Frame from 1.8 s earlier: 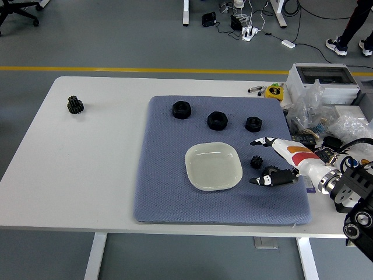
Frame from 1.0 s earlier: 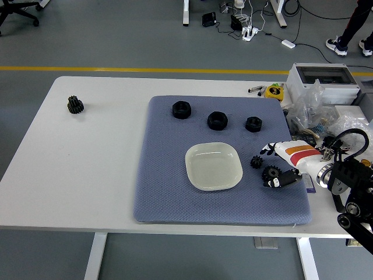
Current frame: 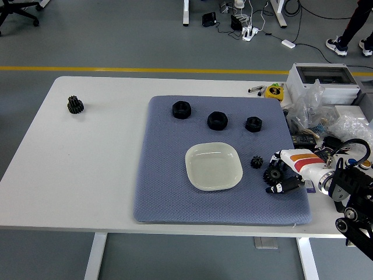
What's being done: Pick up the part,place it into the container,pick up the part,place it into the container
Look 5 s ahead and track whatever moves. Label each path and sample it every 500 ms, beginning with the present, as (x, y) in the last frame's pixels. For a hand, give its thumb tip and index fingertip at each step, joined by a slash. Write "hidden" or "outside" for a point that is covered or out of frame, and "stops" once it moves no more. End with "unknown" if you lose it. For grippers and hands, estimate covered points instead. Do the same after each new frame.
large black gear: (273, 176) (272, 175) (267, 165) (228, 162) (212, 162) (207, 168) stops
five-fingered robot hand: (266, 190)/(270, 166) (265, 184)/(272, 166) (257, 174)/(264, 156) (220, 173)/(224, 152) (204, 174)/(208, 153) (205, 178)/(206, 157) (210, 164)/(210, 138) (242, 154)/(244, 131) (247, 163)/(249, 141) (248, 171)/(251, 150) (247, 173)/(252, 156)

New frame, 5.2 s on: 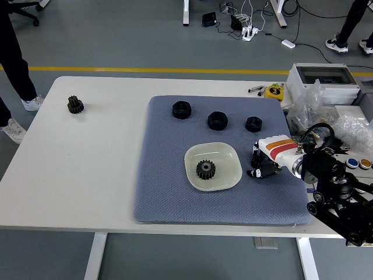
small black gear: (256, 162) (257, 163) (258, 163) (252, 159) (239, 155) (215, 161) (204, 162) stops
five-fingered robot hand: (247, 173)/(254, 159) (249, 168)/(256, 158) (249, 169)/(257, 159) (243, 162)/(252, 154) (230, 159)/(238, 150) (207, 167)/(212, 155) (195, 169)/(200, 157) (196, 171)/(201, 158) (198, 177)/(201, 160) (198, 176)/(199, 156) (192, 165)/(195, 144)

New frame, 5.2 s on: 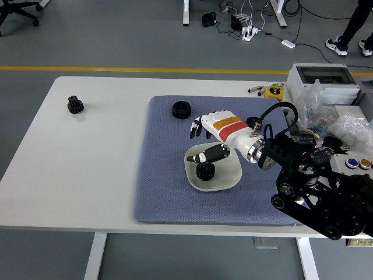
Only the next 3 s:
five-fingered robot hand: (188, 159)/(192, 138) (201, 121)/(202, 90) (249, 106)/(238, 88) (286, 117)/(266, 113) (285, 131)/(269, 125) (282, 133)/(272, 126) (282, 135)/(272, 127)

